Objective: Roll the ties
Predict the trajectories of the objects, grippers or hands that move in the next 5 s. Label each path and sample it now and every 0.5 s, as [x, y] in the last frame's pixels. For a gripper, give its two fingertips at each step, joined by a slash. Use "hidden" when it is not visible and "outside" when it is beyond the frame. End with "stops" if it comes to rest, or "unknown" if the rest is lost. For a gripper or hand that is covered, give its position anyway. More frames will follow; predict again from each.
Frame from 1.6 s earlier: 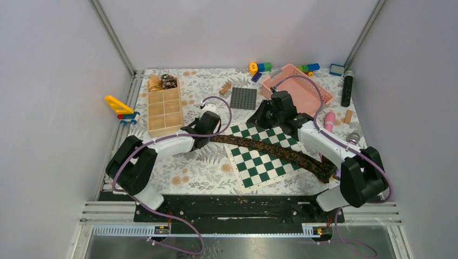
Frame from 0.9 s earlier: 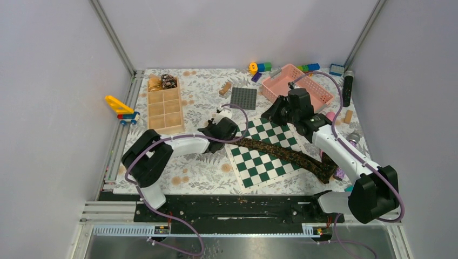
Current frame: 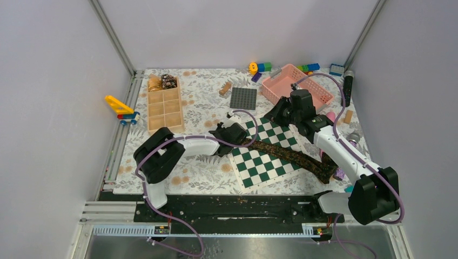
robot's right gripper: [265, 116]/[266, 117] [265, 116]/[266, 117] [265, 117]/[266, 118] [265, 117]/[266, 118] [265, 117]/[266, 118] [265, 117]/[266, 118] [265, 118]/[266, 118] [265, 118]/[266, 119] [264, 119]/[265, 119] [244, 127]/[244, 127] [220, 116]/[220, 116]

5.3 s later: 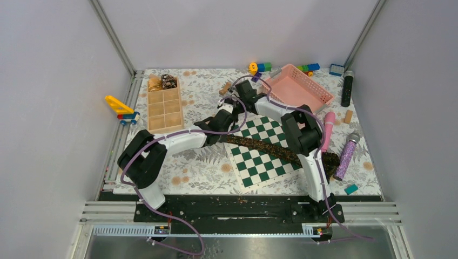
robot's left gripper: [220, 135]/[220, 135] [221, 136]/[221, 136] [221, 138]/[221, 138] [226, 134]/[226, 134] [204, 130]/[209, 129] [208, 136]/[213, 135] [210, 136]/[215, 134] stops
robot's right gripper: [215, 124]/[215, 124] [212, 131]/[212, 131] [215, 135]/[215, 135] [216, 137]/[216, 137] [216, 137]/[216, 137] [216, 136]/[216, 136] [217, 137]/[217, 137] [217, 136]/[218, 137] [219, 134]/[219, 134] [220, 135]/[220, 135] [222, 137]/[222, 137]

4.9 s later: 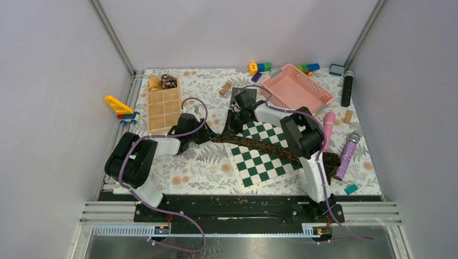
robot's right gripper: [222, 137]/[222, 137] [222, 138]/[223, 138] [223, 138]/[223, 138] [223, 138]/[223, 138] [223, 138]/[223, 138] [223, 138]/[223, 138] [223, 130]/[224, 130] [243, 122]/[244, 122] [245, 124]/[246, 124] [247, 126]/[248, 126] [251, 125]/[252, 125]

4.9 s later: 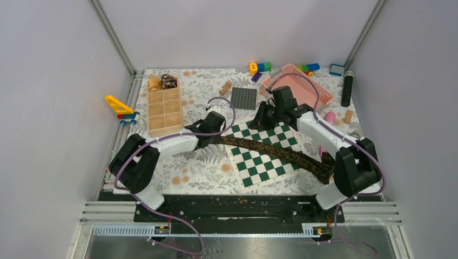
robot's left gripper: [213, 137]/[216, 138] [214, 136]/[217, 137] [218, 137]/[220, 138] [222, 139]/[224, 140] [224, 139]/[228, 141] [228, 140]/[232, 143] stops
robot's right gripper: [250, 127]/[251, 127] [262, 118]/[264, 118] [270, 115]/[272, 115] [270, 115]/[272, 115] [270, 115]/[272, 116] [270, 115]/[272, 116] [268, 107]/[272, 108] [242, 94]/[244, 95] [229, 118]/[231, 119] [224, 131]/[226, 132] [228, 136]/[228, 137]

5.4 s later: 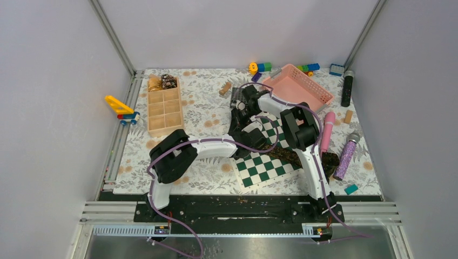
robot's left gripper: [229, 140]/[235, 145] [232, 137]/[240, 141] [219, 133]/[229, 135] [213, 134]/[223, 133] [217, 138]/[225, 138] [210, 134]/[218, 133] [192, 130]/[201, 127] [187, 131]/[196, 127] stops
robot's right gripper: [228, 136]/[229, 137] [228, 136]/[229, 136] [228, 134]/[228, 135] [228, 134]/[229, 134] [226, 128]/[227, 128] [232, 124]/[241, 124] [226, 142]/[236, 130] [226, 142]/[234, 129] [225, 148]/[232, 135] stops

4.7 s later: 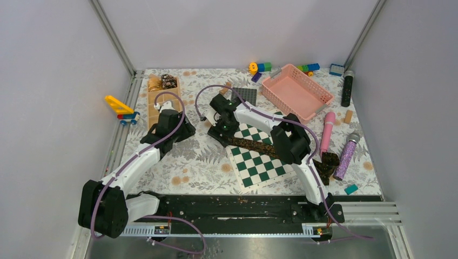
robot's left gripper: [185, 133]/[194, 129] [186, 132]/[194, 128] [185, 132]/[194, 128] [185, 132]/[194, 128] [186, 132]/[196, 127] [204, 132]/[214, 129] [214, 131]/[222, 129] [217, 135]/[223, 133] [220, 138]/[226, 136] [222, 140]/[228, 139] [224, 141]/[229, 140]
robot's right gripper: [225, 147]/[231, 136] [226, 144]/[230, 137] [227, 143]/[229, 139] [225, 146]/[231, 136] [218, 134]/[228, 123] [228, 135]/[234, 135] [228, 137]/[233, 138] [229, 137]/[233, 139] [231, 143]/[236, 144] stops

